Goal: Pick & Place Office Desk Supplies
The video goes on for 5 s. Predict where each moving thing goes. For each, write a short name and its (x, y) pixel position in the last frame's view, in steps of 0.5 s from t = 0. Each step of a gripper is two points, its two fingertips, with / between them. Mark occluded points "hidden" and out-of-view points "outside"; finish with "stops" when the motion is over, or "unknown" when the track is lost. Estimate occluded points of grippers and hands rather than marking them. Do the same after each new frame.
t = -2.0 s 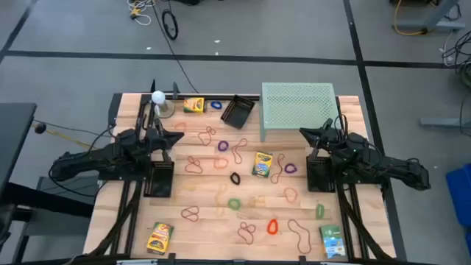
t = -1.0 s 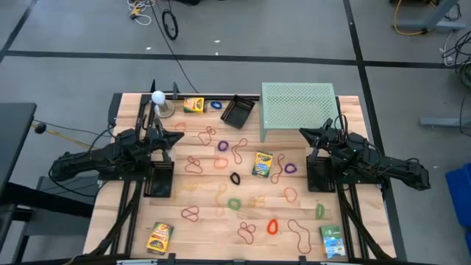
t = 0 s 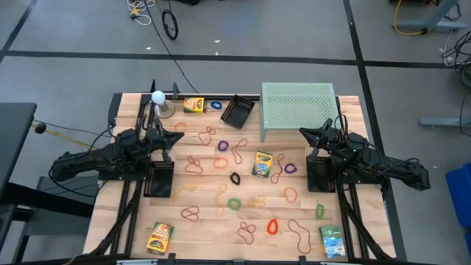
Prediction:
black plastic basket: (321, 174) (321, 174) (321, 174) (321, 174) (321, 174) (321, 174) (321, 174) (321, 174) (314, 181) (293, 175) (264, 148)
robot's right gripper: (299, 130)/(300, 128) (300, 128)/(301, 127) (304, 131)/(304, 129) (295, 144)/(295, 144) (292, 168)/(292, 168) (308, 185)/(309, 184) (312, 197)/(314, 189) (312, 194)/(313, 189) (303, 198)/(303, 197) (282, 189)/(282, 189) (259, 164)/(259, 163)

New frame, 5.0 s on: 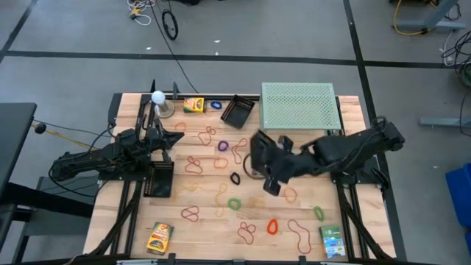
black plastic basket: (264, 148) (275, 96) (280, 91) (282, 97) (283, 100) (285, 105) (285, 106) (284, 104) (291, 99) (304, 93) (314, 91)
robot's right gripper: (259, 164)/(259, 163) (267, 113)/(267, 112) (276, 112)/(276, 111) (278, 117)/(278, 114) (278, 118)/(283, 111) (267, 102)/(274, 100) (269, 103)/(278, 100) (267, 109)/(273, 106) (279, 108)/(280, 108) (307, 98)/(307, 97) (320, 103)/(320, 101)

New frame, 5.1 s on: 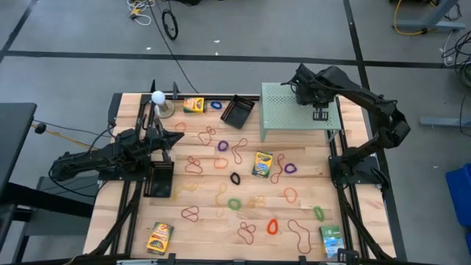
robot's right gripper: (320, 103)/(321, 101) (324, 98)/(326, 95) (297, 88)/(305, 87) (291, 93)/(299, 91) (295, 91)/(298, 90) (301, 88)/(303, 88) (302, 88)/(303, 88) (300, 89)/(305, 89) (300, 81)/(307, 80) (273, 120)/(273, 119) (265, 139)/(265, 139)

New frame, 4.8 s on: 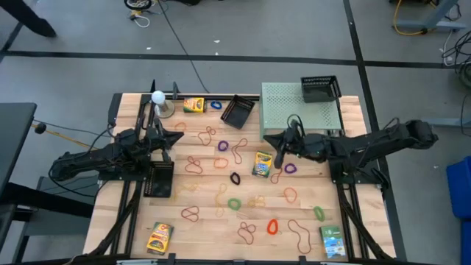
black plastic basket: (238, 111) (238, 111) (238, 111) (238, 111) (238, 111) (238, 111) (238, 111) (238, 111) (230, 113) (218, 115) (206, 118)
robot's left gripper: (184, 133)/(184, 134) (182, 133)/(182, 134) (184, 126)/(184, 127) (201, 121)/(201, 121) (211, 115)/(214, 119) (210, 116)/(214, 119) (212, 112)/(218, 118) (221, 110)/(226, 114) (222, 114)/(222, 114) (214, 109)/(214, 109) (213, 115)/(213, 115)

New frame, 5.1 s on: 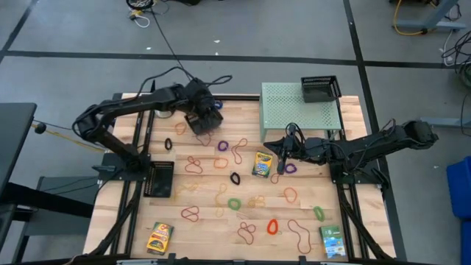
black plastic basket: (204, 119) (205, 118) (211, 121) (222, 132) (225, 135) (229, 139) (231, 141) (233, 143) (233, 145) (233, 144) (230, 146)
robot's left gripper: (211, 113)/(211, 114) (207, 124)/(210, 130) (208, 128)/(208, 129) (216, 150)/(216, 150) (224, 160)/(224, 161) (227, 152)/(227, 153) (228, 152)/(228, 152) (230, 154)/(230, 155) (229, 155)/(229, 158) (222, 150)/(220, 159) (210, 143)/(210, 153)
robot's right gripper: (263, 144)/(264, 144) (263, 144)/(264, 144) (264, 145)/(264, 144) (264, 145)/(264, 144) (263, 155)/(264, 152) (256, 156)/(260, 154) (249, 148)/(253, 146) (248, 146)/(251, 145) stops

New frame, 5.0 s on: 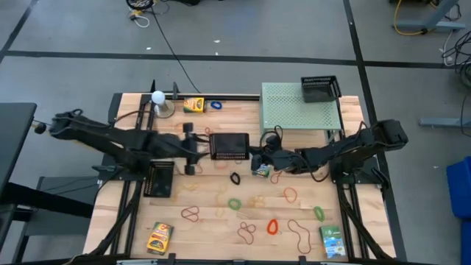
black plastic basket: (230, 146) (257, 135) (307, 122) (318, 120) (307, 117) (295, 112) (281, 110) (280, 113) (289, 114) (298, 115) (311, 116)
robot's left gripper: (210, 143)/(210, 153) (200, 145)/(200, 152) (204, 146)/(203, 153) (207, 149)/(206, 153) (208, 149)/(208, 153) (208, 149)/(207, 152) (208, 148)/(207, 152) (208, 147)/(208, 151) stops
robot's right gripper: (248, 147)/(248, 147) (279, 134)/(279, 134) (332, 122)/(332, 122) (338, 122)/(339, 122) (324, 118)/(325, 118) (312, 112)/(312, 112) (299, 110)/(300, 111) (297, 106)/(302, 105) (276, 128)/(280, 120) (282, 124)/(283, 124) (316, 127)/(316, 127)

